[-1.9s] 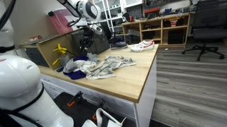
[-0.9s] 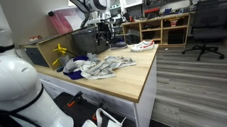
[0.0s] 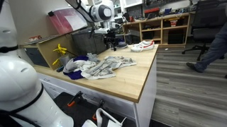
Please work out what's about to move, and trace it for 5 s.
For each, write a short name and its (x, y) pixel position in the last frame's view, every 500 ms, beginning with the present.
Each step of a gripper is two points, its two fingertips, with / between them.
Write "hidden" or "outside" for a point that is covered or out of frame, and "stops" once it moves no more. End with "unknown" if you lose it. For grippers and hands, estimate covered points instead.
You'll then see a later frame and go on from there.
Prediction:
patterned tea towel: (107, 67) (107, 67) (107, 67) (107, 67) (107, 67) (107, 67) (107, 67) (108, 67) (109, 66) (111, 65) (116, 64)
gripper: (115, 51)/(108, 49) (123, 55)/(117, 52) (130, 56)/(124, 54) (131, 62)/(125, 60) (133, 62)/(128, 61) (132, 63)/(131, 63) (131, 62)/(131, 62) (133, 55)/(133, 55) (135, 50)/(135, 50) (141, 46)/(141, 46) (144, 43)/(144, 44)

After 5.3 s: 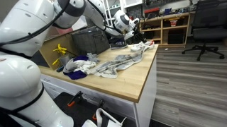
patterned tea towel: (119, 64) (120, 64) (120, 64) (120, 64) (120, 64) (120, 64) (120, 64) (121, 65) (123, 65) (124, 66) (124, 69)
gripper: (146, 42)/(145, 42) (140, 43)/(135, 44) (125, 52)/(119, 53) (117, 60)/(109, 60) (117, 66)/(108, 68) (122, 71)/(112, 73) (118, 74)/(113, 75) (114, 73)/(114, 73) (119, 74)/(118, 74) (126, 73)/(126, 73) (129, 69)/(123, 71)

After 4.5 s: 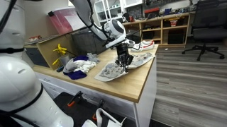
patterned tea towel: (124, 66) (124, 68) (124, 70) (124, 70) (124, 70) (124, 70) (124, 70) (124, 70) (123, 70) (121, 71) (119, 72)
gripper: (126, 73)/(126, 73) (129, 70)/(123, 71) (123, 62)/(113, 65) (112, 64)/(107, 65) (106, 68)/(106, 68) (102, 73)/(102, 73) (103, 74)/(103, 74) (101, 74)/(101, 74) (99, 74)/(99, 74) (96, 75)/(96, 75) (93, 77)/(93, 77)

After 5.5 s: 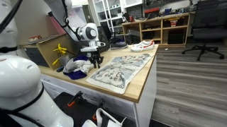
patterned tea towel: (119, 72) (119, 72) (119, 72) (119, 72) (119, 72) (119, 72) (119, 71) (118, 68) (115, 64) stops
gripper: (99, 68)/(96, 68) (107, 52)/(100, 51) (115, 51)/(109, 49) (119, 53)/(115, 51) (121, 56)/(118, 53) (120, 58)/(119, 56) (120, 57)/(120, 57) (118, 49)/(118, 49) (112, 44)/(112, 44) (116, 47)/(113, 45) (114, 54)/(109, 52)

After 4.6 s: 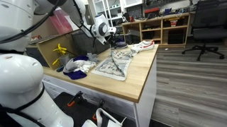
patterned tea towel: (115, 65) (115, 65) (115, 65) (115, 65) (115, 65) (115, 65) (116, 66) (117, 68) (119, 70) stops
gripper: (116, 48)/(113, 46) (114, 56)/(109, 54) (118, 63)/(110, 62) (126, 64)/(116, 66) (126, 70)/(117, 73) (121, 73)/(118, 74) (120, 73)/(120, 73) (125, 76)/(124, 76) (126, 74)/(124, 75) (121, 66)/(114, 67) (114, 66)/(107, 68)

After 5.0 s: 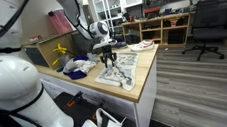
patterned tea towel: (120, 70) (119, 70) (119, 70) (118, 71) (116, 72) (114, 73) stops
gripper: (114, 66)/(107, 68) (110, 72)/(109, 72) (107, 72)/(107, 72) (104, 74)/(104, 74) (98, 77)/(98, 77) (94, 78)/(93, 78) (102, 67)/(96, 67) (107, 55)/(99, 55) (107, 52)/(99, 52) (104, 48)/(96, 49) (99, 45)/(91, 46)

